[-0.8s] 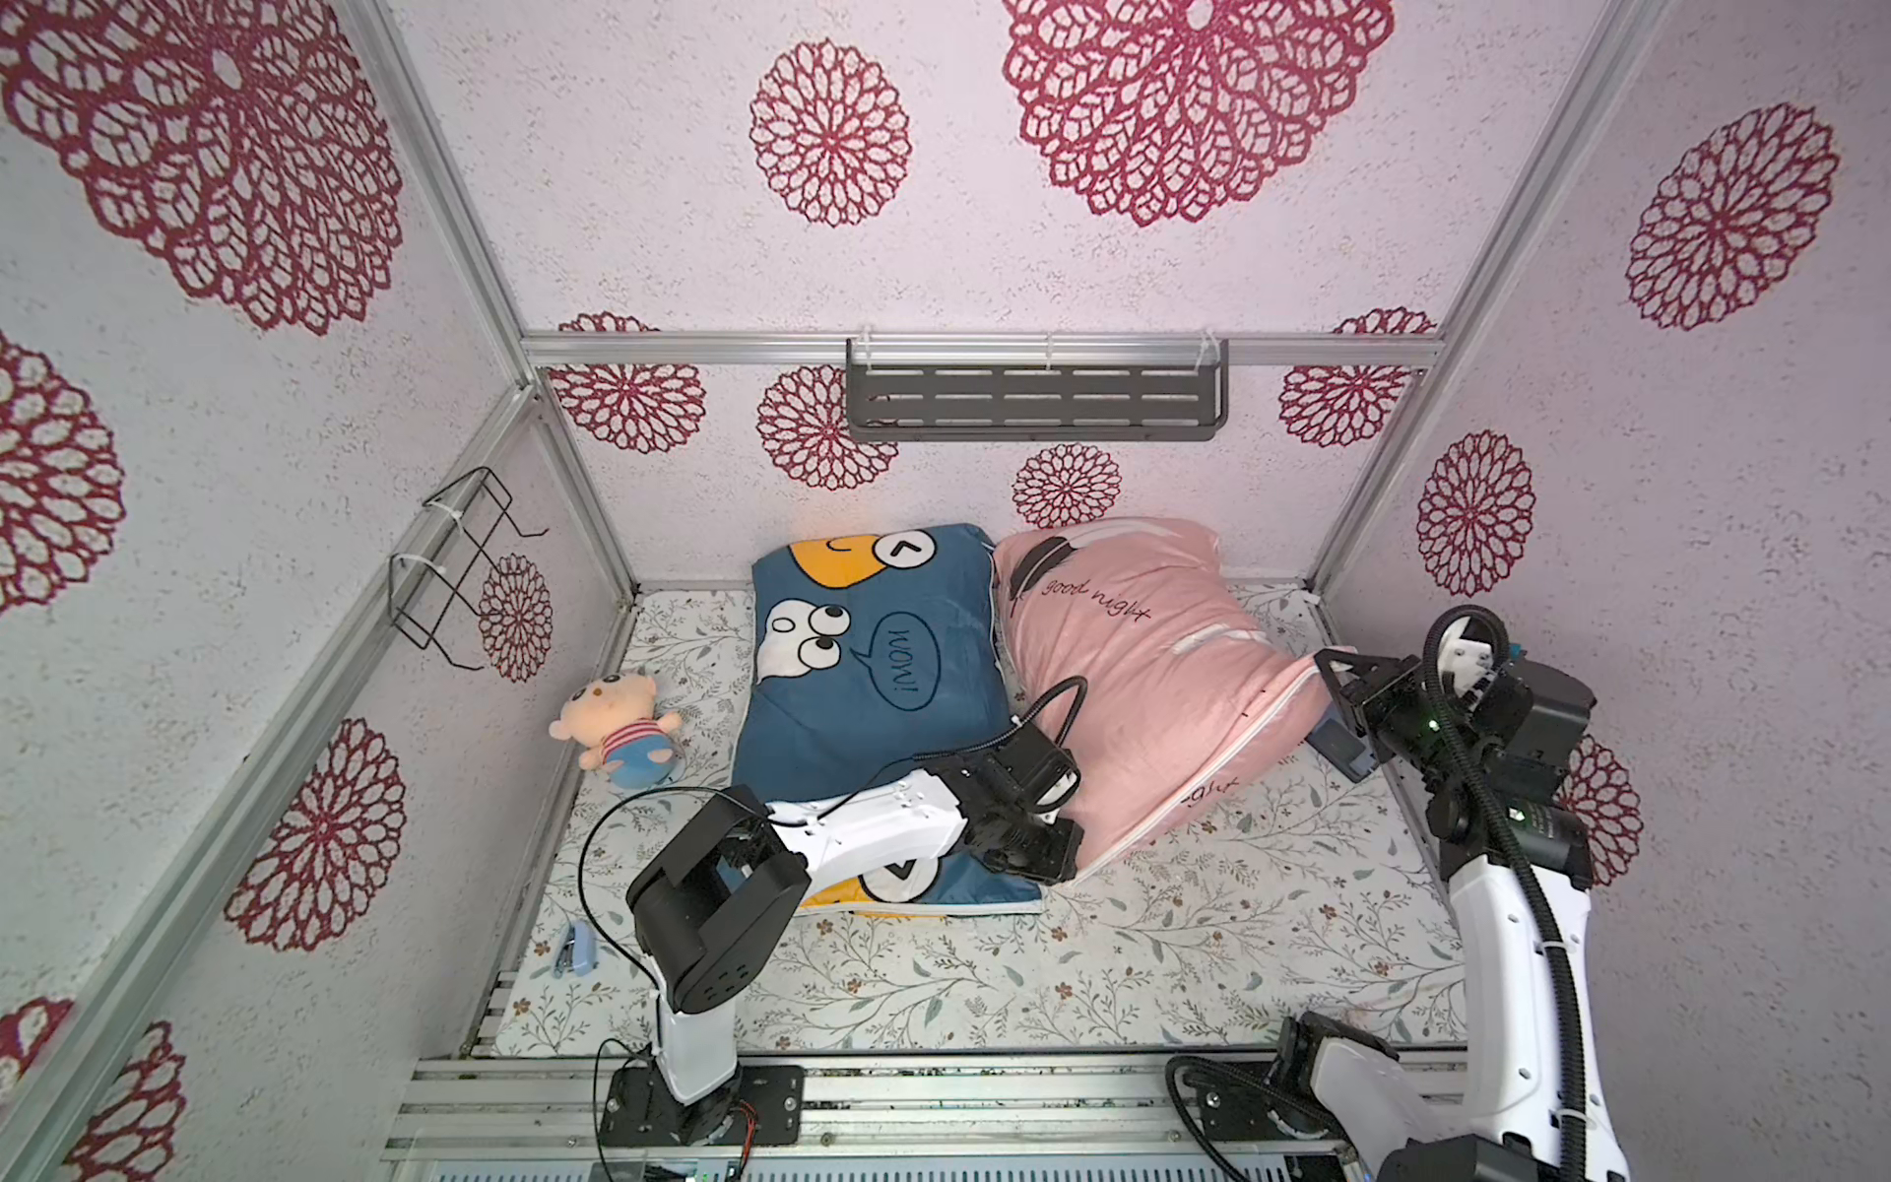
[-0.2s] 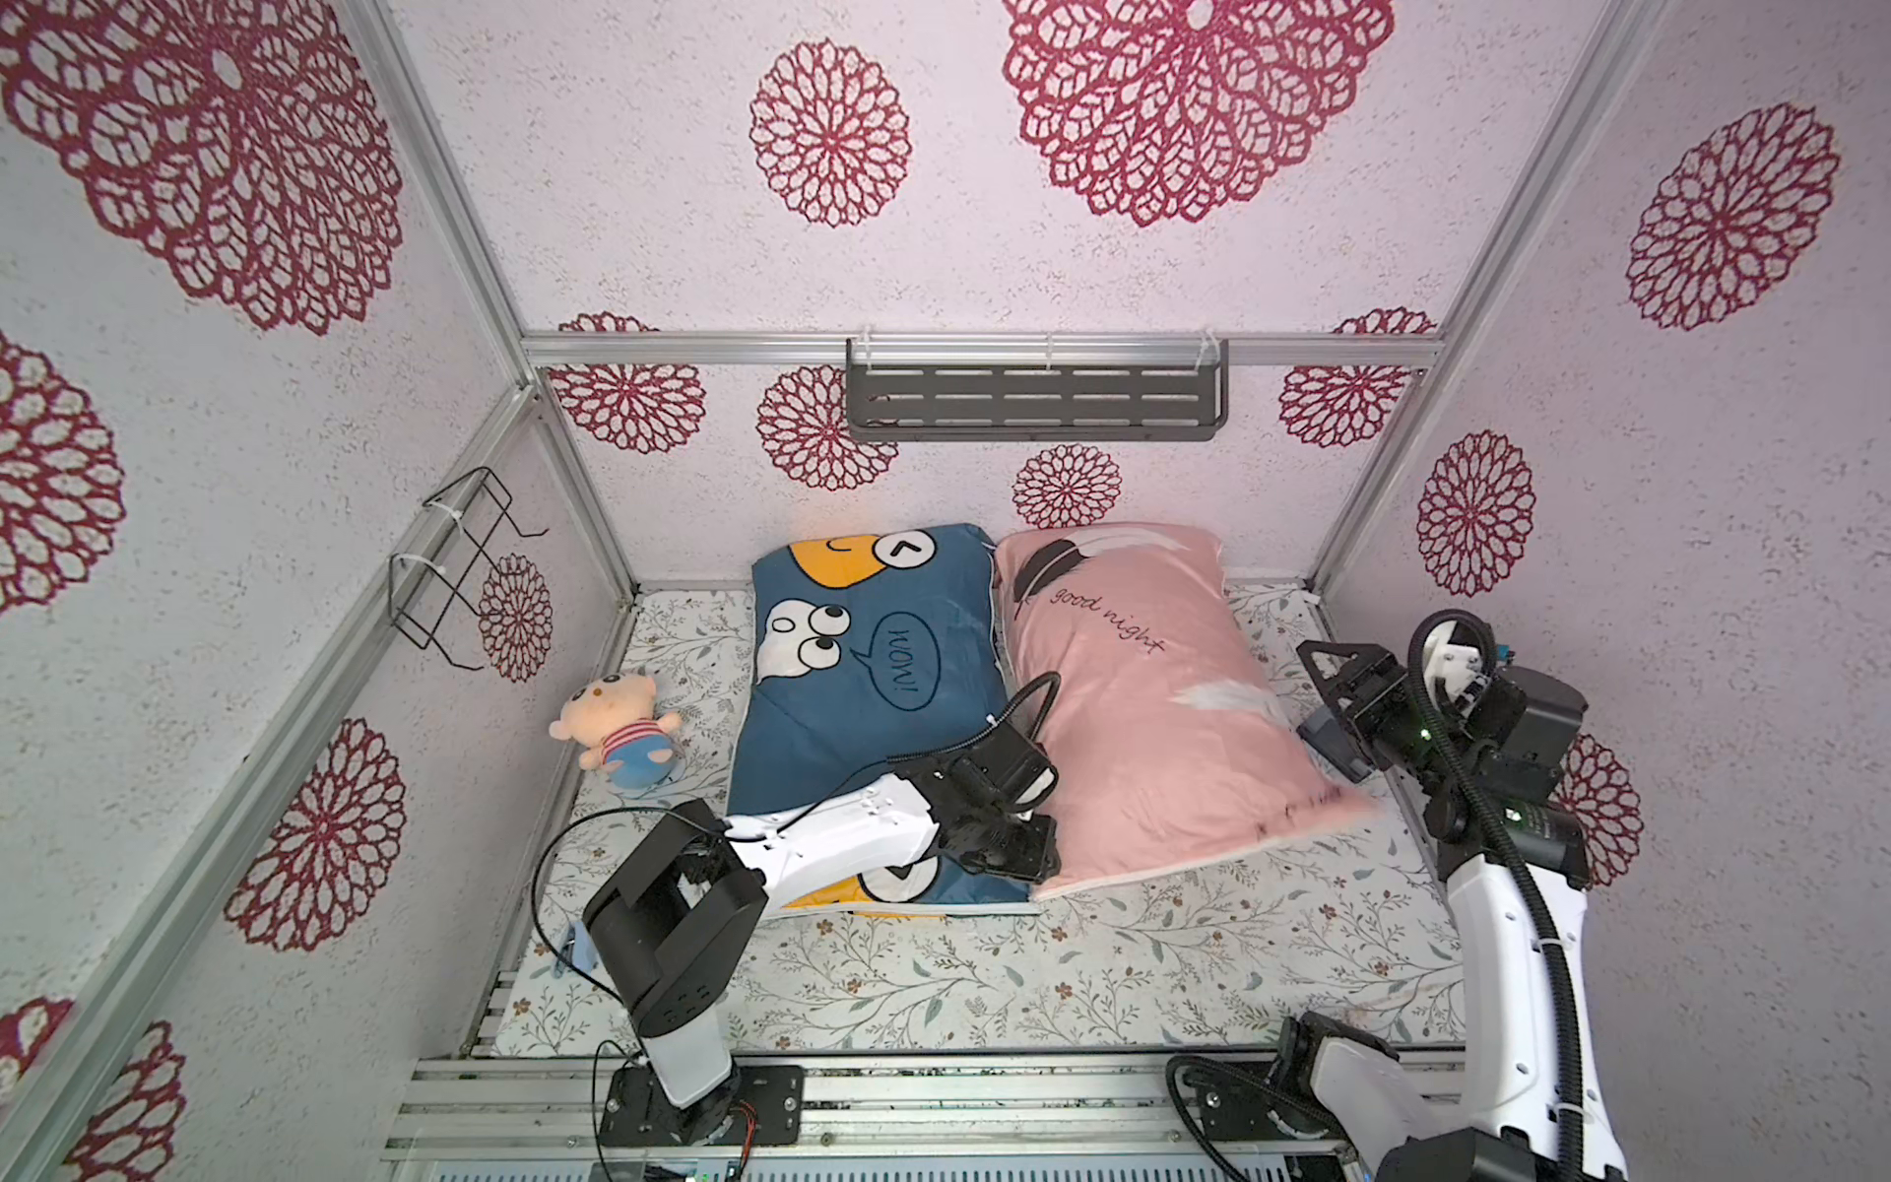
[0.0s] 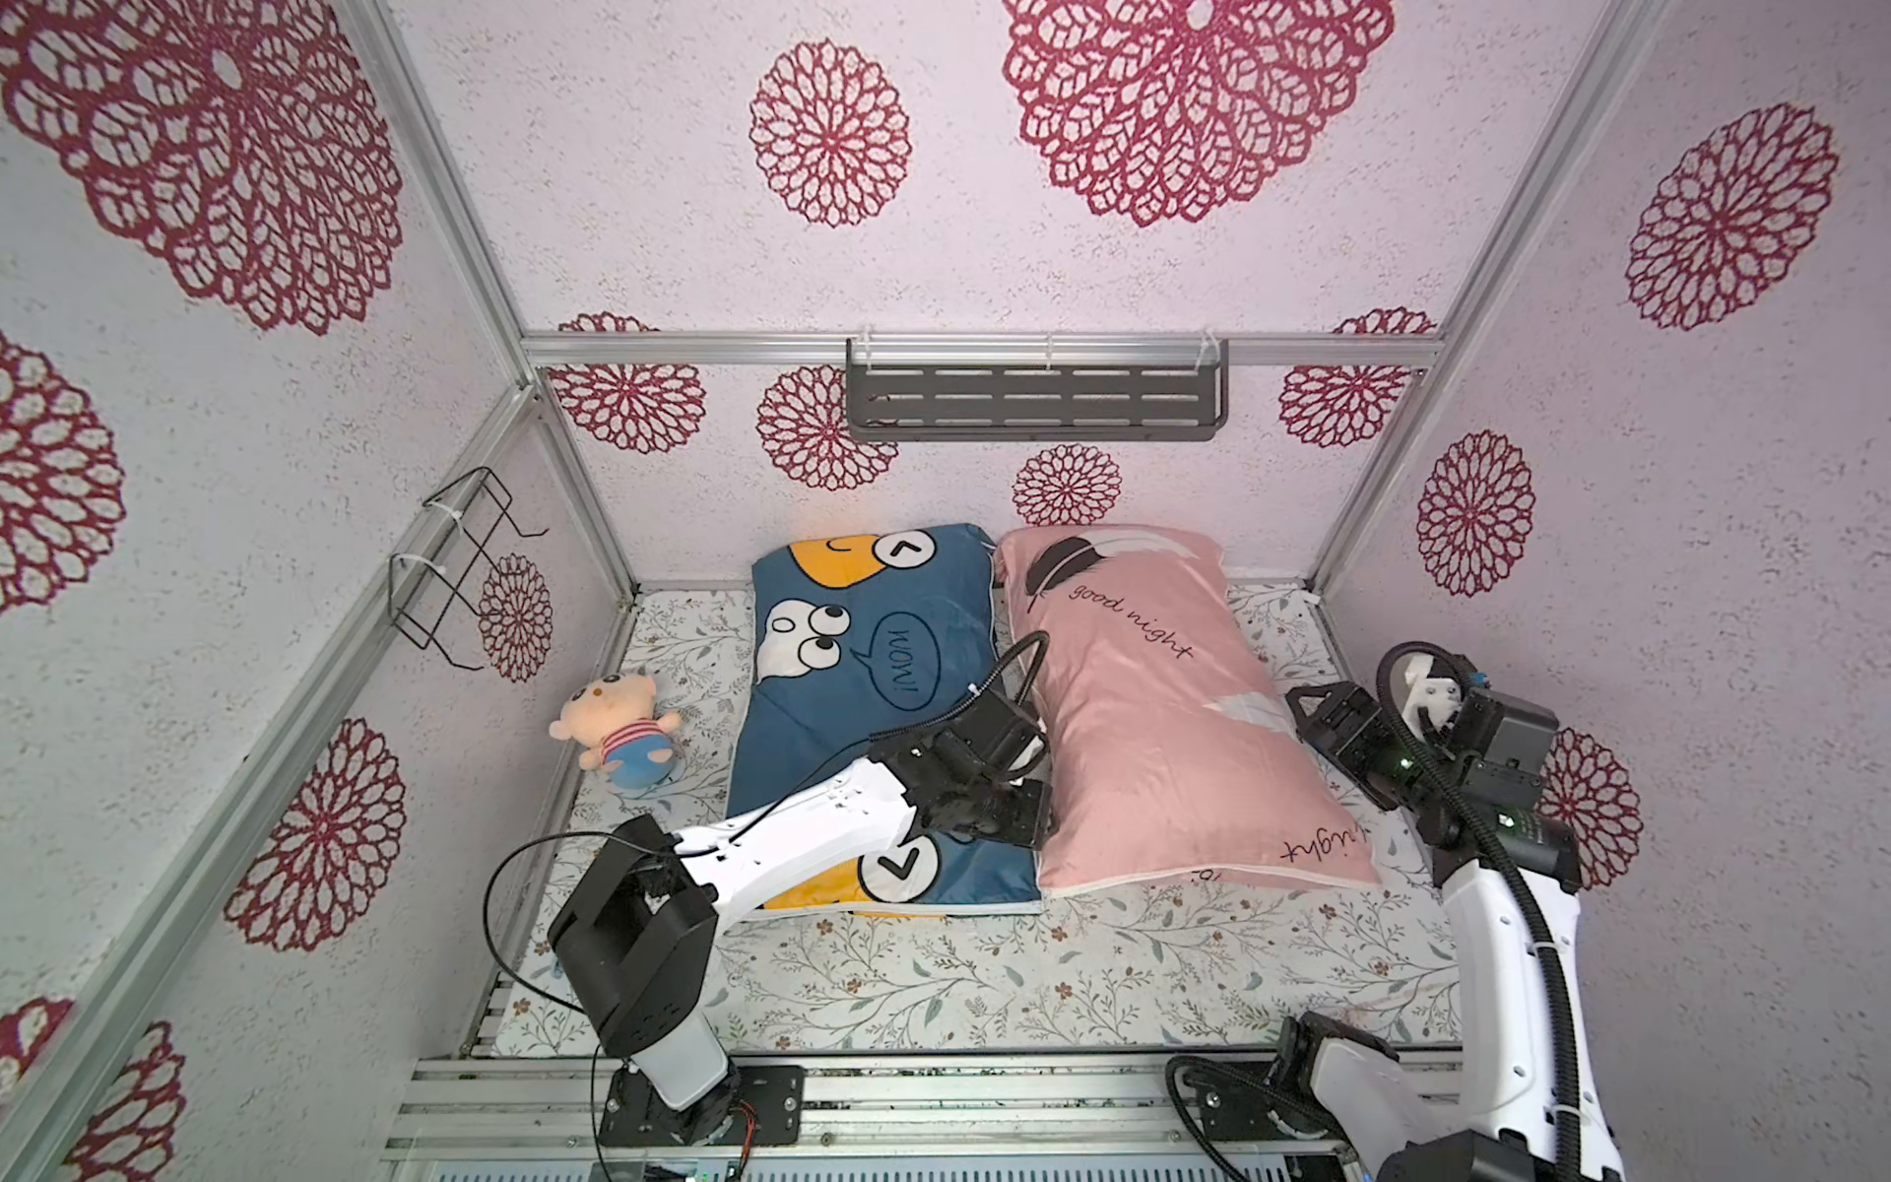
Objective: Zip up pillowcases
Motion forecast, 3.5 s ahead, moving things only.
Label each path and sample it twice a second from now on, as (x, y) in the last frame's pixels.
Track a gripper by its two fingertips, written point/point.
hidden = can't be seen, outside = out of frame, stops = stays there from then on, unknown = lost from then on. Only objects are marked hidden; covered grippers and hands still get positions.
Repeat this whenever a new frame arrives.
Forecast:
pink pillow: (1164, 715) (1159, 715) (1145, 714) (1126, 712) stops
robot's left gripper: (1025, 821)/(1057, 826) (779, 703)/(839, 691) (613, 749)/(675, 713) (592, 761)/(652, 725) (608, 752)/(669, 723) (629, 747)/(690, 722) (637, 740)/(698, 717) (635, 740)/(703, 715)
robot's right gripper: (1292, 694)/(1339, 741) (1260, 717)/(1322, 754) (1196, 708)/(1259, 729) (1192, 703)/(1265, 715) (1238, 734)/(1319, 751) stops

